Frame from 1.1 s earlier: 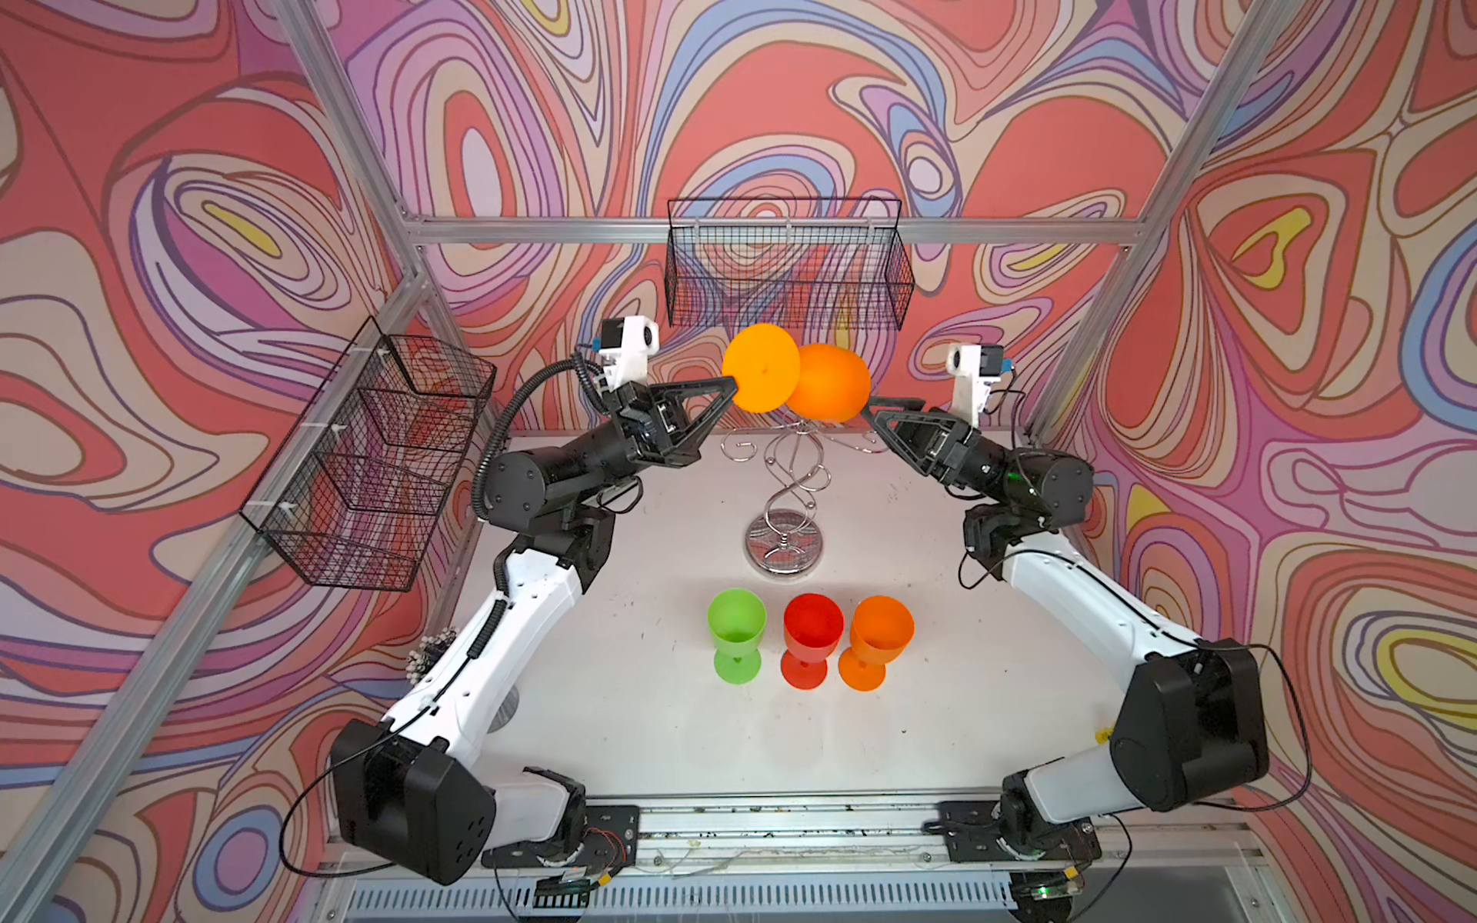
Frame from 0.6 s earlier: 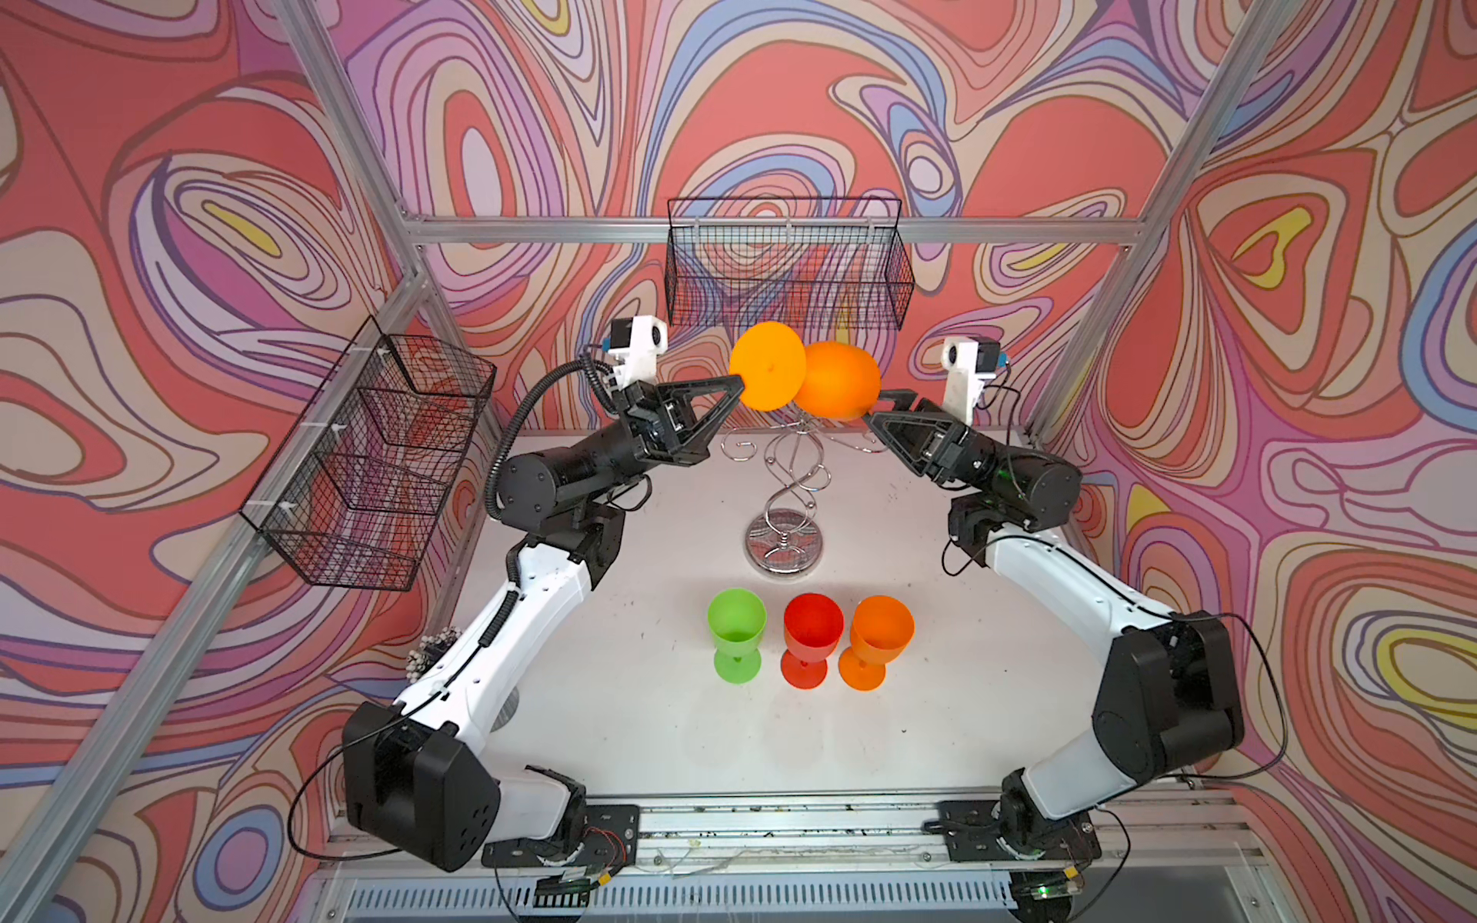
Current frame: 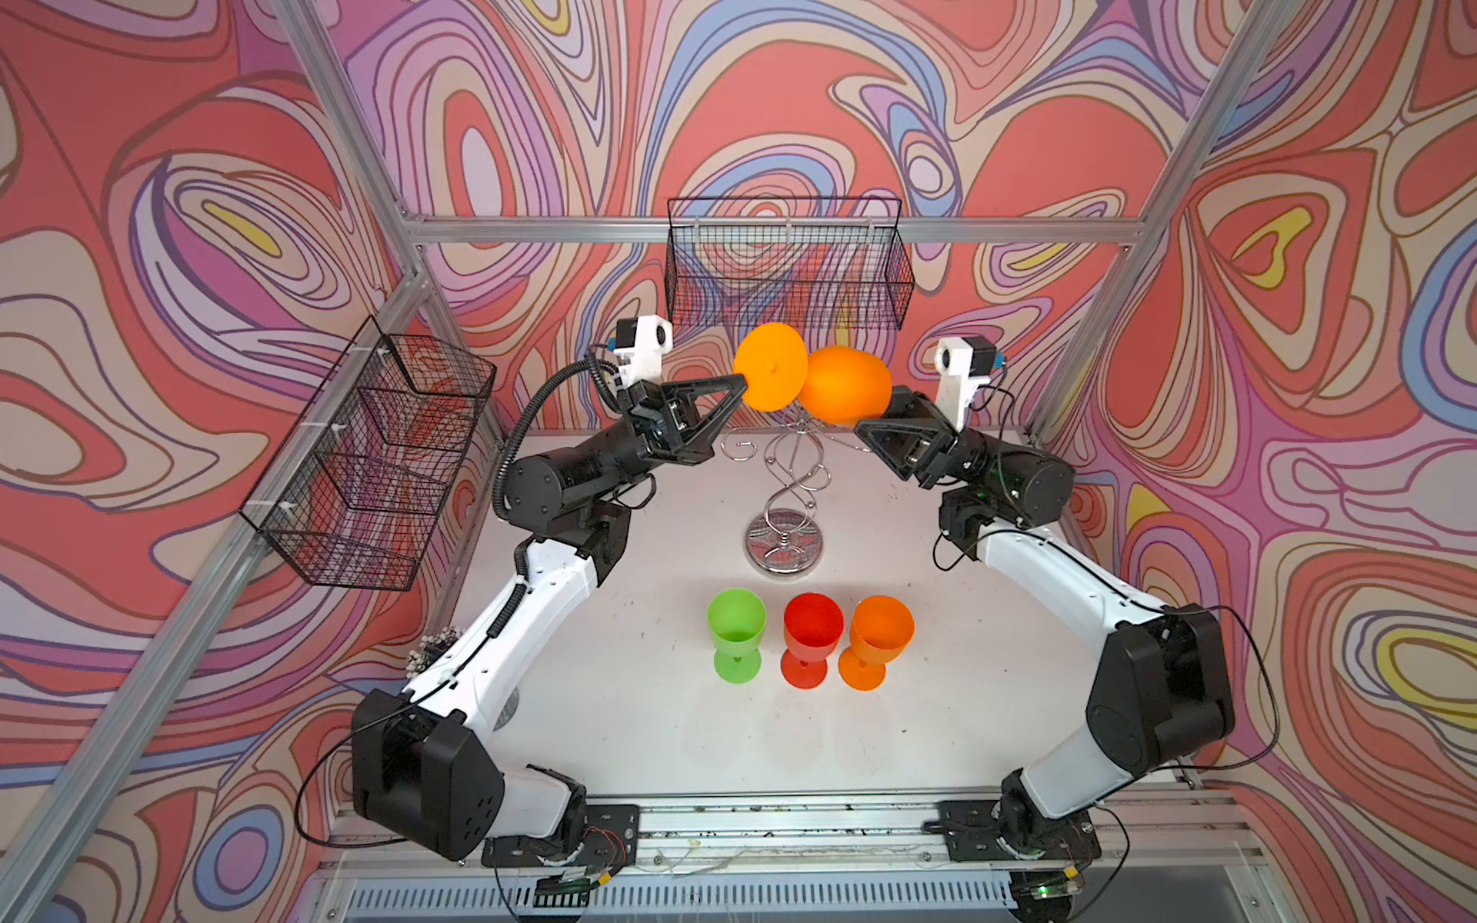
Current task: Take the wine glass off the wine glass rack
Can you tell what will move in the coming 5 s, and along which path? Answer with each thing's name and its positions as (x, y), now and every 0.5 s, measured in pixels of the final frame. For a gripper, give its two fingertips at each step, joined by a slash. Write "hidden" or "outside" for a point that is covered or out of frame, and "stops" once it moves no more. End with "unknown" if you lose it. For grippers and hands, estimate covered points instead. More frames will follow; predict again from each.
orange plastic wine glass: (817, 376) (824, 376) (830, 384) (821, 333) (698, 456) (638, 563) (646, 607) hidden hidden hidden (659, 641)
robot's left gripper: (748, 386)/(746, 385) (741, 371)/(739, 370) (759, 390)/(732, 377) (752, 463)/(732, 465) (623, 485)/(666, 531) (554, 494)/(619, 519) (546, 494)/(613, 511) stops
robot's right gripper: (858, 425)/(843, 402) (853, 423)/(851, 418) (852, 429)/(852, 429) (849, 370)/(849, 370) (700, 460)/(700, 460) (676, 576)/(676, 576) (670, 627)/(670, 627) (669, 659)/(669, 659) (678, 664)/(678, 664) (678, 670)/(678, 662) (675, 671)/(677, 652)

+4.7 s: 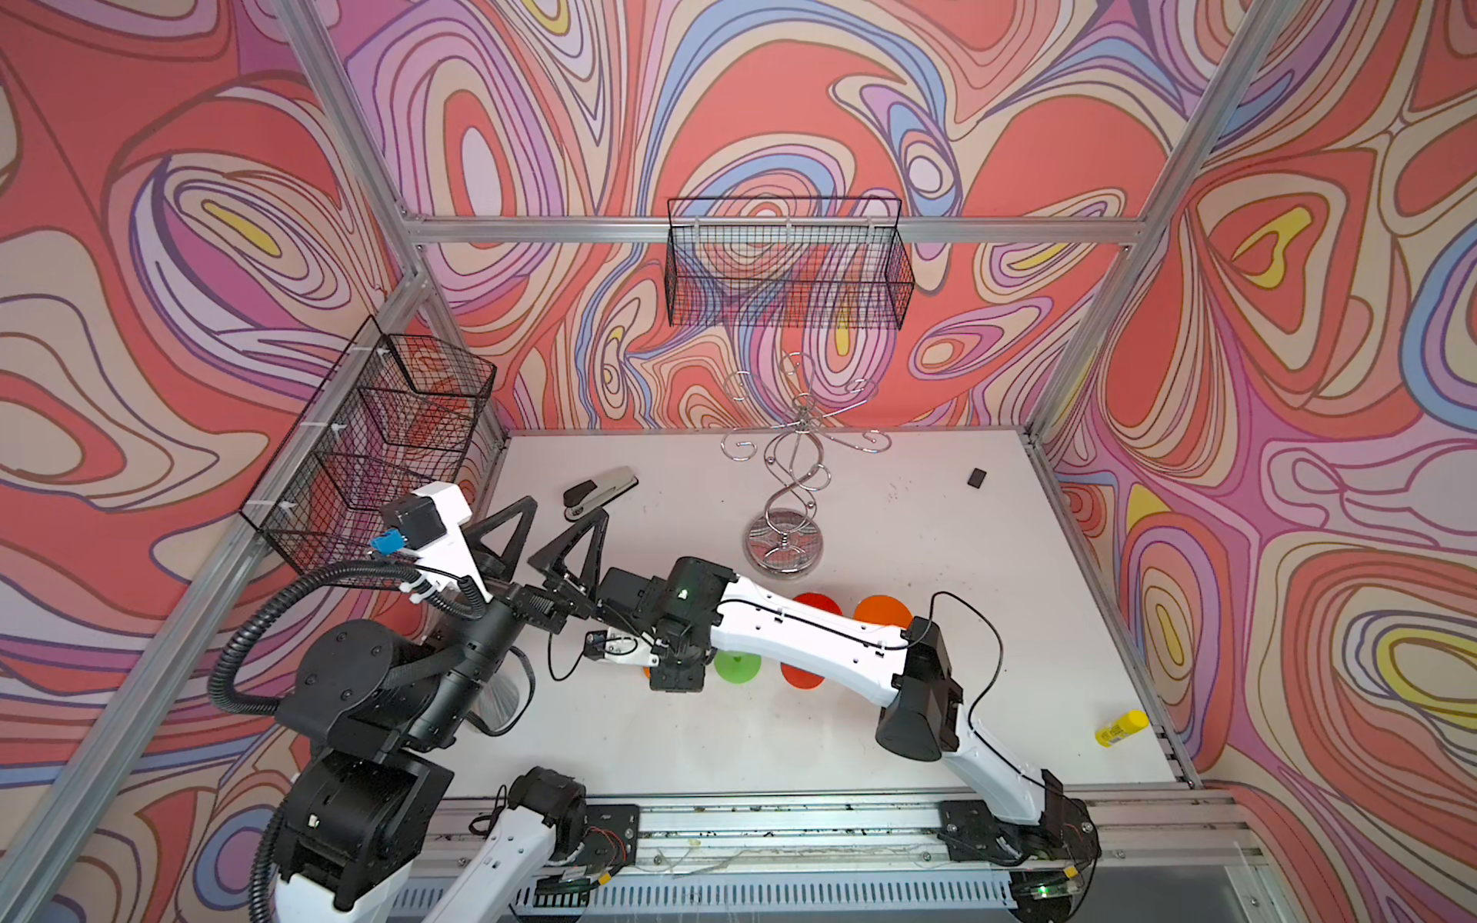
robot's left gripper: (536, 498)/(602, 509) (543, 496)/(607, 507) (547, 495)/(610, 506) (546, 495)/(610, 505) (544, 488)/(619, 488) (565, 495)/(632, 487) (548, 511)/(608, 498) (552, 529)/(608, 518) (548, 535)/(605, 527) (559, 559)/(616, 553) (559, 558)/(616, 553)
robot's right gripper: (678, 672)/(678, 659) (675, 669)/(676, 646) (670, 662)/(673, 632) (675, 653)/(679, 621) (766, 545)/(798, 499) (925, 454)/(988, 439) (1005, 460)/(1058, 467) (985, 495)/(1027, 505) (973, 509)/(1012, 519) (951, 533)/(989, 539) (941, 532)/(993, 540)

